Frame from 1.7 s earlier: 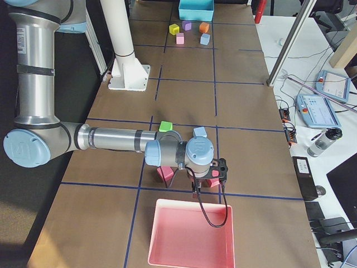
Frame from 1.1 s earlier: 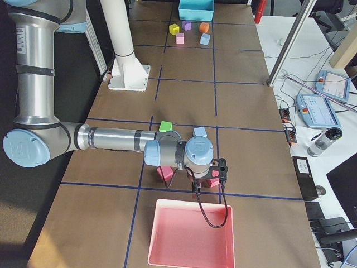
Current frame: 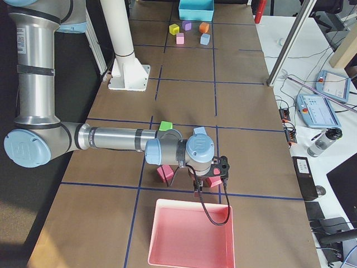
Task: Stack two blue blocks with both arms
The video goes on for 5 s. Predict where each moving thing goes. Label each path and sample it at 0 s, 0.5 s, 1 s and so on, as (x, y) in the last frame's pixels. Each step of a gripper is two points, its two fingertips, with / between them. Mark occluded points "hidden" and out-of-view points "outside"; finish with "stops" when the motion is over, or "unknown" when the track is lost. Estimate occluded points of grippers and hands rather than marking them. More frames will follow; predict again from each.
light blue block: (200, 135) (200, 135) (200, 135) (200, 135) (200, 135) (200, 135) (200, 135) (202, 131) (204, 117) (202, 92) (200, 78)
robot's right gripper: (198, 171)/(197, 192) (214, 154)/(217, 174) (220, 134)/(225, 151) (213, 118)/(215, 133) (205, 121)/(208, 135) (199, 125)/(202, 138) (197, 129)/(200, 141) (198, 130)/(200, 138) (206, 111)/(209, 119) (203, 86)/(204, 92) (199, 75)/(199, 80)

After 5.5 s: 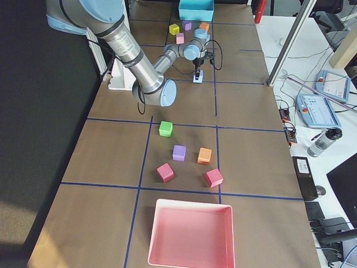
robot's left gripper: outside outside outside outside outside/(205, 2) (212, 9)/(208, 13) (209, 25)/(206, 30) (208, 31)/(204, 36) (204, 35)/(201, 40) (205, 37)/(202, 43) (205, 40)/(203, 43)
robot's right gripper: (197, 74)/(197, 80) (196, 74)/(196, 80) (198, 68)/(198, 77) (202, 52)/(201, 61) (207, 50)/(207, 61) (215, 64)/(217, 76) (219, 82)/(223, 95) (218, 96)/(223, 110) (218, 103)/(223, 117) (218, 107)/(223, 122) (217, 109)/(222, 124)

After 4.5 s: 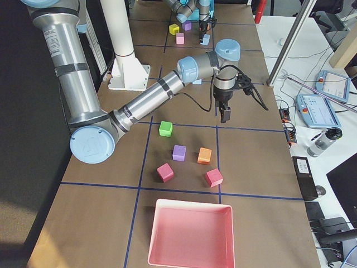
light blue block: (205, 39) (205, 38) (206, 37) (205, 45) (204, 53) (202, 60) (200, 67) (199, 70) stops
robot's left gripper: (205, 37)/(202, 43) (205, 40)/(203, 43) (205, 36)/(203, 40) (205, 40)/(205, 44) (202, 56)/(203, 60) (200, 62)/(200, 66) (199, 67)/(199, 71) (198, 69)/(198, 73) (197, 67)/(197, 74) (198, 64)/(198, 71) (199, 44)/(199, 51)
robot's right gripper: (218, 107)/(223, 122) (217, 108)/(222, 124) (213, 121)/(219, 138) (197, 146)/(202, 165) (186, 157)/(189, 177) (183, 163)/(184, 183) (184, 163)/(184, 183) (184, 162)/(185, 183) (184, 162)/(185, 183) (185, 162)/(186, 182) (183, 165)/(184, 185)

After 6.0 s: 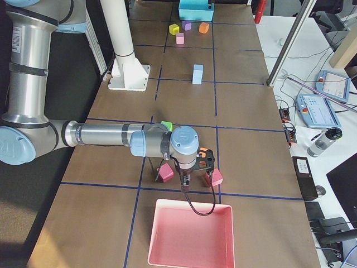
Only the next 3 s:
robot's left gripper: (213, 4)/(210, 10) outside outside stops

